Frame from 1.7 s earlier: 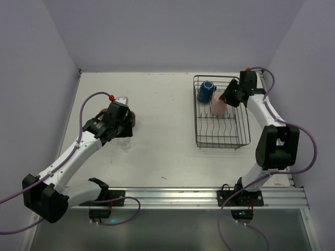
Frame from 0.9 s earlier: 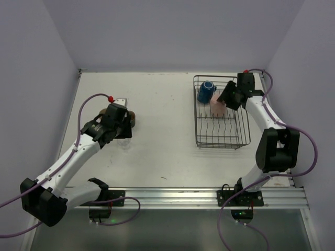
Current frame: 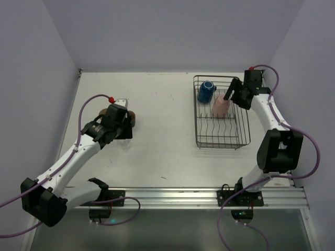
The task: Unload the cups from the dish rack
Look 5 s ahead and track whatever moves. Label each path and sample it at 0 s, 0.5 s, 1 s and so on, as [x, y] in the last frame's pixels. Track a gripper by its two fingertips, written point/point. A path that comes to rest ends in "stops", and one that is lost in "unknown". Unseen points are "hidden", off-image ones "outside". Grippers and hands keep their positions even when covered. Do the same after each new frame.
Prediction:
pink mug: [221, 106] [221, 106] [221, 106] [221, 106] [221, 106] [221, 105] [220, 105] [221, 99] [213, 103] [191, 126] [180, 134]
robot's left gripper: [122, 133]/[131, 133] [123, 133]/[132, 133] [122, 132]/[132, 132] [123, 132]/[132, 132] [123, 132]/[132, 132] [122, 132]/[132, 132] [122, 132]/[132, 132] [124, 129]/[133, 129] [138, 121]/[147, 121] [158, 110]/[162, 115] [159, 115]/[161, 120]
robot's right gripper: [225, 99]/[239, 105] [220, 89]/[237, 95] [217, 96]/[234, 102] [216, 97]/[233, 103] [215, 101]/[231, 107] [214, 103]/[230, 108] [214, 101]/[228, 105] [220, 89]/[235, 94] [208, 96]/[221, 99] [192, 129]/[192, 123] [185, 138]/[179, 130]

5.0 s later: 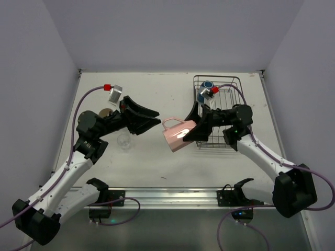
pink mug: [179, 134] [174, 133] [170, 132] [168, 131] [166, 130] [164, 130] [160, 130] [152, 126] [146, 123] [149, 120] [157, 116]
robot's left gripper: [159, 114]/[160, 120] [161, 114]/[162, 120] [162, 112]/[163, 118] [164, 112]/[165, 116] [163, 111]/[164, 113] [163, 109]/[164, 110] [162, 112]/[164, 113] [144, 120]/[147, 120] [147, 113]/[149, 114] [146, 108]/[148, 108] [154, 107]/[156, 107]
robot's right gripper: [183, 139]/[178, 130] [177, 136]/[172, 128] [174, 136]/[169, 128] [170, 134]/[165, 126] [168, 133]/[163, 125] [166, 132]/[162, 123] [162, 126]/[167, 119] [186, 122]/[201, 117] [189, 126]/[205, 122] [184, 127]/[199, 123] [165, 133]/[181, 121]

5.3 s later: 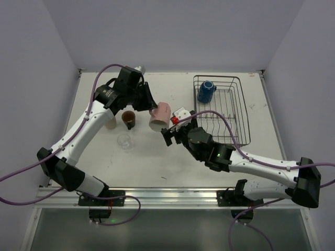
pink mug: [160, 117] [162, 115] [156, 118] [145, 125] [141, 127] [140, 128] [139, 132] stops
robot's left gripper: [155, 107]/[157, 107] [155, 107]/[158, 106] [152, 106]/[157, 104] [110, 99]/[130, 91] [77, 112]/[99, 101] [76, 115]/[98, 104] [74, 116]/[96, 105] [75, 115]/[97, 104] [75, 115]/[97, 104] [75, 115]/[97, 104] [82, 114]/[103, 104]
robot's right gripper: [162, 129]/[179, 118] [164, 119]/[176, 113] [169, 111]/[170, 110] [152, 123]/[153, 122] [148, 124]/[149, 123] [144, 123]/[145, 123] [146, 129]/[147, 129] [145, 129]/[146, 128] [145, 129]/[146, 129] [140, 130]/[149, 123] [152, 110]/[168, 103]

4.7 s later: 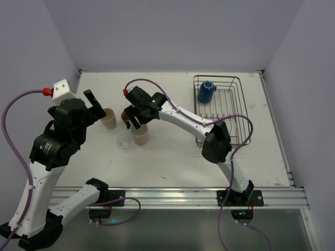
robot's left gripper: [77, 114]/[99, 104] [92, 112]/[113, 105] [104, 113]/[123, 107] [108, 113]/[128, 109] [108, 112]/[128, 108] [108, 111]/[128, 108] [109, 111]/[129, 108] [109, 111]/[129, 109] [109, 112]/[129, 110] [112, 113]/[132, 111] [114, 114]/[133, 112]
robot's right gripper: [137, 125]/[149, 117] [183, 89]/[202, 87] [194, 87]/[211, 89] [197, 87]/[212, 93] [199, 85]/[213, 93] [202, 82]/[216, 90] [201, 85]/[215, 93] [202, 84]/[214, 91] [202, 84]/[213, 91] [203, 86]/[215, 93] [206, 84]/[218, 93]

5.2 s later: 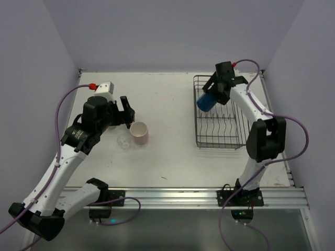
blue mug: [208, 100] [207, 99] [204, 107] [200, 121] [198, 134] [195, 136] [193, 136] [193, 137] stops
robot's left gripper: [115, 113]/[134, 111] [115, 112]/[134, 110] [119, 107]/[137, 110] [142, 106]/[154, 109] [152, 112]/[163, 123] [152, 121]/[162, 138] [161, 126]/[168, 146] [164, 123]/[171, 137] [168, 124]/[175, 139] [175, 129]/[179, 144] [180, 130]/[182, 139]
robot's right gripper: [206, 91]/[218, 100] [210, 83]/[219, 95] [200, 95]/[204, 108] [201, 107]/[198, 121] [202, 123]/[197, 136] [198, 122]/[194, 136] [196, 124]/[192, 137] stops

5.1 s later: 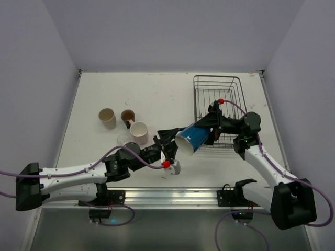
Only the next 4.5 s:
blue mug: [192, 139] [193, 139] [193, 138] [193, 138] [191, 139] [188, 137] [170, 112] [147, 95] [132, 90] [103, 94]
robot's left gripper: [180, 130]/[182, 138] [181, 130]/[182, 132] [182, 130]/[183, 133] [182, 130]/[182, 132] [182, 132]/[183, 135] [178, 133]/[179, 136] [161, 111]/[163, 114] [138, 108]/[141, 110] [127, 103]/[130, 104] [92, 108]/[95, 108]
robot's right gripper: [195, 126]/[191, 139] [195, 125]/[191, 138] [195, 125]/[191, 138] [195, 124]/[191, 137] [195, 123]/[191, 139] [201, 114]/[198, 132] [209, 110]/[206, 127] [209, 112]/[207, 128] [209, 114]/[206, 130] [208, 116]/[206, 130]

